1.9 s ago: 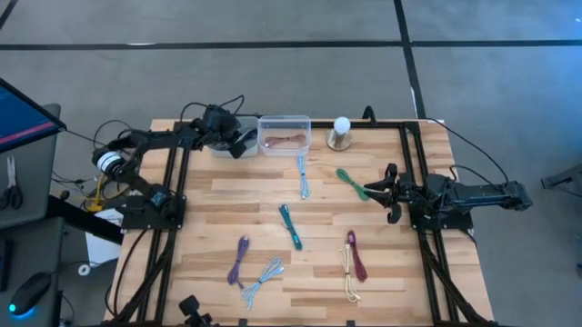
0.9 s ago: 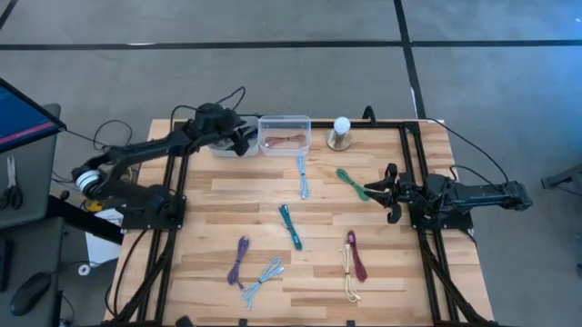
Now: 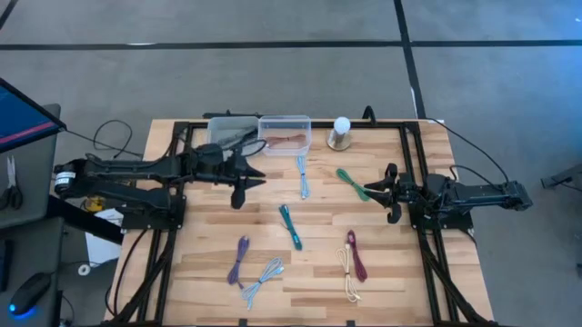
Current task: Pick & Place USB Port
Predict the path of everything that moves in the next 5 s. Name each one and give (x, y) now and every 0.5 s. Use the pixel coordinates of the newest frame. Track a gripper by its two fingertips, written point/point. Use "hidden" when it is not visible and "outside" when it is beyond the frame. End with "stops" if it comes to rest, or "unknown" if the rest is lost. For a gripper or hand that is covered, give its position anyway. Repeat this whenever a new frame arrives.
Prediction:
green USB cable: (353, 184) (353, 184) (353, 184) (353, 184) (353, 184) (353, 184) (353, 184) (353, 184) (353, 183) (352, 177) (332, 159)
robot's left gripper: (266, 176)/(266, 181) (248, 174)/(248, 180) (233, 183)/(233, 189) (230, 189)/(229, 195) (230, 184)/(230, 190) stops
robot's right gripper: (364, 191)/(364, 186) (366, 182)/(366, 177) (356, 178)/(358, 174) (358, 181)/(363, 174) (361, 191)/(367, 181) (357, 192)/(362, 183) (357, 188)/(363, 180) (356, 191)/(362, 183) (357, 189)/(358, 189) (356, 184)/(356, 184) (338, 166)/(338, 165)

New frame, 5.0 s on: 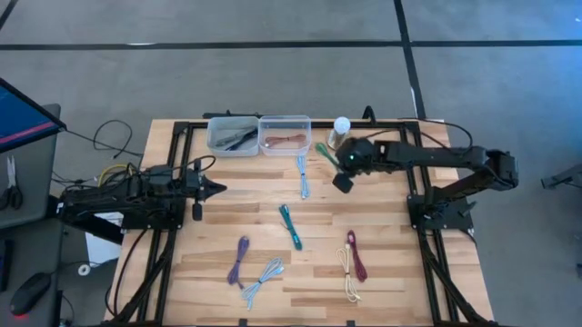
green USB cable: (332, 159) (317, 146) (289, 137) (286, 129) (288, 127) (287, 130) (286, 139) stops
robot's right gripper: (338, 166)/(338, 165) (324, 152)/(324, 152) (297, 142)/(297, 142) (292, 135)/(292, 134) (294, 133)/(294, 133) (293, 134)/(294, 132) (294, 136)/(295, 132) (290, 146)/(291, 142) (293, 171)/(294, 167) (294, 175)/(295, 172) (300, 174)/(308, 167)

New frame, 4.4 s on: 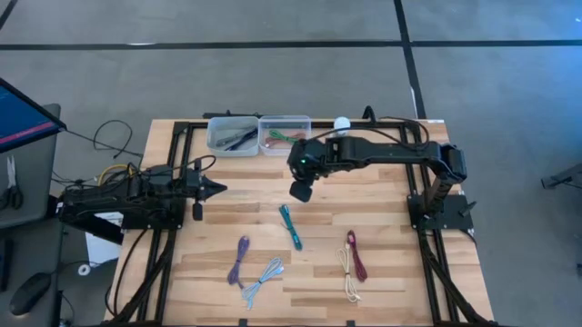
light blue USB cable: hidden hidden hidden (303, 177) (303, 177) (303, 177) (303, 173) (302, 159) (296, 144) (293, 136) (287, 136)
robot's right gripper: (294, 177)/(295, 173) (301, 174)/(308, 167) (300, 183)/(309, 174) (300, 196)/(307, 188) (299, 197)/(304, 189) (301, 193)/(302, 193) (304, 190)/(304, 190) (308, 171)/(308, 171) (304, 153)/(304, 153) (304, 148)/(304, 148) (296, 137)/(296, 137)

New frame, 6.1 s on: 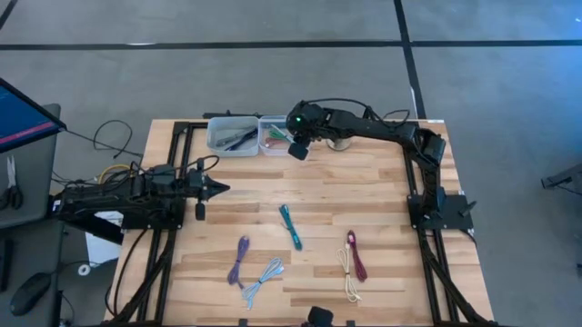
maroon USB cable: (356, 256) (356, 256) (356, 256) (356, 256) (356, 256) (356, 256) (356, 256) (356, 256) (356, 255) (354, 248) (340, 234)
robot's right gripper: (294, 137)/(297, 131) (295, 171)/(298, 165) (322, 215)/(324, 208) (341, 199)/(343, 193) (359, 203)/(362, 199) (371, 237)/(374, 235) (363, 253)/(369, 248) (353, 264)/(361, 256) (357, 260)/(360, 257) (356, 258)/(357, 257) (347, 232)/(347, 232)

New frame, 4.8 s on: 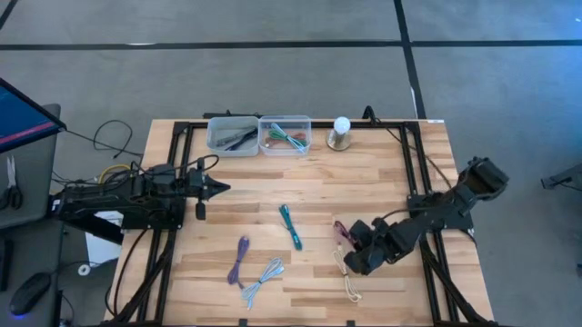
maroon USB cable: (353, 243) (321, 222) (289, 202) (261, 185) (253, 181) (245, 178) (238, 175) (238, 175) (238, 171) (231, 158) (224, 144)
robot's left gripper: (231, 187)/(231, 187) (238, 180)/(238, 181) (240, 172)/(241, 178) (240, 169)/(242, 179) (240, 169)/(242, 180) (240, 169)/(242, 179) (241, 172)/(241, 176) (241, 173)/(241, 175) (240, 170)/(241, 172) (233, 150)/(234, 151) (225, 139)/(225, 140)
robot's right gripper: (353, 245)/(354, 245) (325, 211)/(325, 211) (291, 191)/(291, 191) (258, 187)/(258, 187) (245, 186)/(245, 186) (242, 175)/(242, 175) (242, 175)/(242, 175) (241, 174)/(241, 174) (253, 175)/(253, 170) (275, 182)/(275, 177) (282, 180)/(282, 178)

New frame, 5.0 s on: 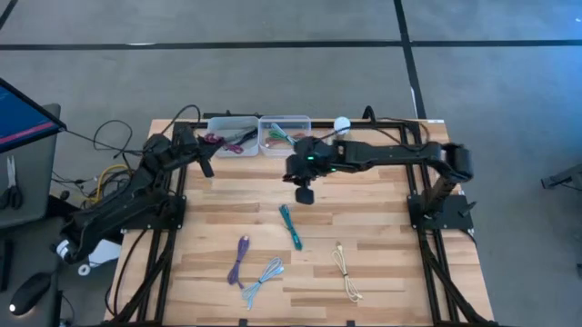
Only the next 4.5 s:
maroon USB cable: (224, 144) (220, 135) (222, 131) (226, 134) stops
robot's left gripper: (225, 139)/(225, 140) (217, 129)/(217, 130) (224, 127)/(225, 128) (227, 129)/(228, 130) (223, 126)/(228, 129) (217, 99)/(225, 104) (231, 126)/(229, 132) (244, 164)/(241, 168) (231, 180)/(231, 180) (232, 182)/(232, 182)
robot's right gripper: (282, 180)/(282, 178) (319, 184)/(319, 183) (335, 192)/(335, 191) (335, 193)/(335, 192) (335, 192)/(335, 192) (335, 192)/(335, 192) (334, 190)/(334, 189) (330, 193)/(330, 192) (346, 195)/(346, 195) (358, 215)/(358, 215)

